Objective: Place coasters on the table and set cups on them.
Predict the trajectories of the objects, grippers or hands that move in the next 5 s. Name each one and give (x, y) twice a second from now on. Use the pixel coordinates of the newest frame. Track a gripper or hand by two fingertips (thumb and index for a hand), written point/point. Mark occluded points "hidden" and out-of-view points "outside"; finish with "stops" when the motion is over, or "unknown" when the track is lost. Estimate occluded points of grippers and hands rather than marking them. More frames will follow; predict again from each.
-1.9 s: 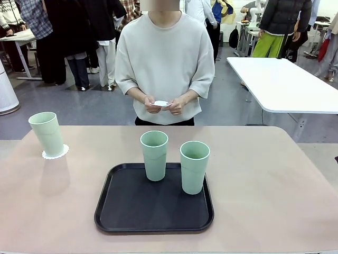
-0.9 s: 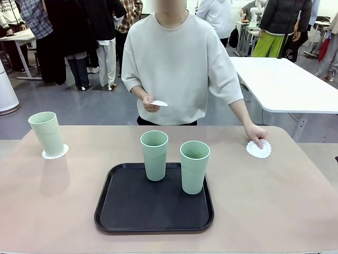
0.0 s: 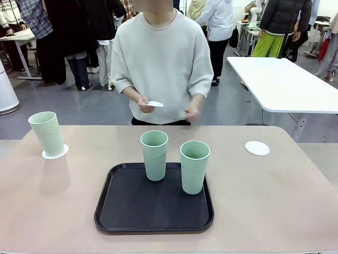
white scalloped coaster: (154, 104) (145, 103) (141, 104) (143, 104) (149, 104) (153, 104) (153, 104) (154, 102) (155, 100) stops
hand on the left: (147, 102)/(154, 106) (139, 103)/(146, 106) (135, 103)/(143, 106) (138, 104)/(145, 107) (144, 104)/(150, 108) (147, 103)/(152, 108) (149, 102)/(153, 106) (151, 101)/(154, 105) (149, 88)/(151, 88) (151, 60)/(153, 60) (153, 30)/(157, 32)
hand on the right: (186, 111)/(186, 117) (152, 105)/(152, 107) (148, 105)/(149, 107) (149, 104)/(150, 107) (156, 103)/(156, 107) (160, 101)/(159, 108) (158, 102)/(158, 107) (158, 102)/(157, 106) (158, 101)/(158, 105) (157, 101)/(160, 104) (157, 100)/(161, 103)
robot's right gripper: outside outside/(311, 131) (321, 142)/(294, 133) (320, 135)/(295, 132) (282, 129)/(273, 143) (270, 147)/(287, 159) (273, 147)/(293, 158) (264, 140)/(283, 154) (238, 148)/(253, 166) (235, 147)/(250, 165) (234, 147)/(249, 165)

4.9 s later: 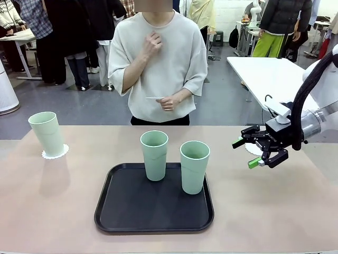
white scalloped coaster: (155, 98) (155, 98) (155, 97) (156, 100) (157, 104) (156, 111) stops
hand on the left: (156, 34)/(160, 36) (143, 16)/(149, 16) (139, 9)/(145, 8) (145, 43)/(149, 46) (155, 100)/(154, 108) (155, 108)/(155, 114) stops
hand on the right: (157, 100)/(161, 103) (156, 100)/(161, 103) (156, 99)/(161, 103) (159, 101)/(161, 104) (162, 103)/(161, 106) (159, 107)/(161, 114) (156, 108)/(155, 115) stops
robot's right gripper: (234, 147)/(249, 165) (229, 136)/(238, 154) (218, 148)/(226, 166) (215, 153)/(223, 170) (208, 158)/(216, 175) (204, 161)/(213, 178) (201, 162)/(210, 179) (197, 165)/(206, 182) (194, 164)/(202, 181) (190, 163)/(197, 179) (186, 165)/(194, 182)

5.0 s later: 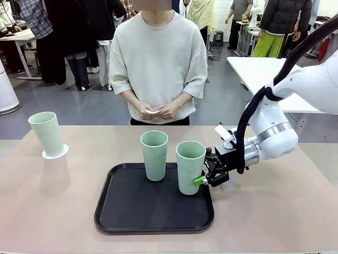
light green cup: (190, 167) (189, 167) (187, 167) (195, 156) (218, 124) (220, 118) (222, 119) (224, 116) (256, 92) (279, 80) (278, 84)
white scalloped coaster: (155, 111) (154, 111) (155, 110) (156, 105) (156, 103) (156, 103) (156, 104) stops
hand on the left: (153, 110)/(153, 116) (153, 110)/(153, 116) (153, 109)/(156, 115) (151, 102)/(159, 111) (151, 101)/(159, 109) (151, 101)/(159, 109) stops
hand on the right: (155, 108)/(154, 115) (155, 108)/(154, 115) (157, 107)/(152, 115) (160, 102)/(152, 109) (162, 98)/(152, 106) (164, 101)/(151, 106) (164, 103)/(151, 107) stops
robot's right gripper: (186, 165)/(194, 182) (183, 166)/(192, 183) (181, 174)/(184, 178) (186, 160)/(193, 175) (209, 123)/(217, 139) (210, 122)/(218, 138) (211, 122)/(218, 138) (214, 118)/(221, 134) (250, 94)/(253, 103) (271, 85)/(273, 92) (270, 88)/(273, 95)

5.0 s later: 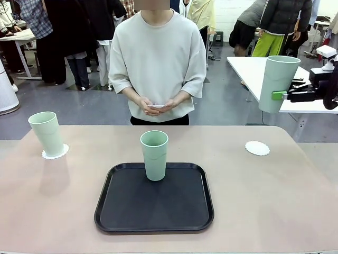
light green cup: (278, 84) (279, 102) (273, 111) (275, 113) (273, 118) (269, 123) (266, 128) stops
robot's right gripper: (270, 88)/(273, 95) (271, 105)/(278, 111) (265, 112)/(271, 121) (267, 115)/(273, 124) (265, 119)/(271, 129) (257, 126)/(263, 138) (258, 129)/(264, 140) (258, 131)/(264, 142) (258, 129)/(264, 140) stops

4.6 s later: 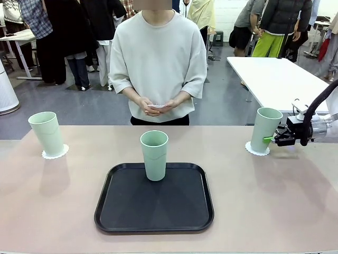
robot's right gripper: (258, 130)/(264, 140) (258, 130)/(264, 139) (256, 131)/(262, 140) (256, 131)/(263, 141) (256, 135)/(264, 146) (258, 136)/(266, 146) (265, 136)/(271, 145) (285, 130)/(290, 139) (307, 123)/(307, 138) (296, 121)/(283, 134) (295, 120)/(279, 130)

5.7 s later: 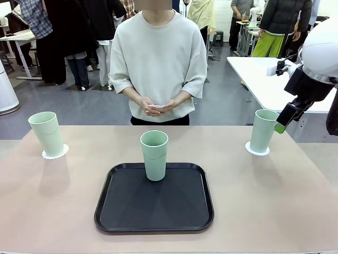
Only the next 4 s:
white scalloped coaster: (157, 106) (156, 107) (155, 106) (152, 95) (153, 104) (156, 128) (157, 144) stops
hand on the left: (153, 104)/(160, 112) (153, 105)/(158, 114) (151, 104)/(155, 110) (149, 93)/(153, 98) (150, 102)/(152, 106) (153, 125)/(150, 129) (151, 138)/(147, 142) (151, 116)/(147, 119) (127, 124)/(125, 130)
hand on the right: (166, 105)/(154, 109) (164, 106)/(154, 111) (166, 108)/(156, 112) (173, 118)/(172, 123) (182, 125)/(186, 131) (190, 125)/(193, 132) (190, 125)/(193, 132) (188, 125)/(191, 132) (185, 126)/(187, 133)
robot's right gripper: (295, 119)/(279, 130) (295, 121)/(278, 129) outside/(326, 117) outside outside stops

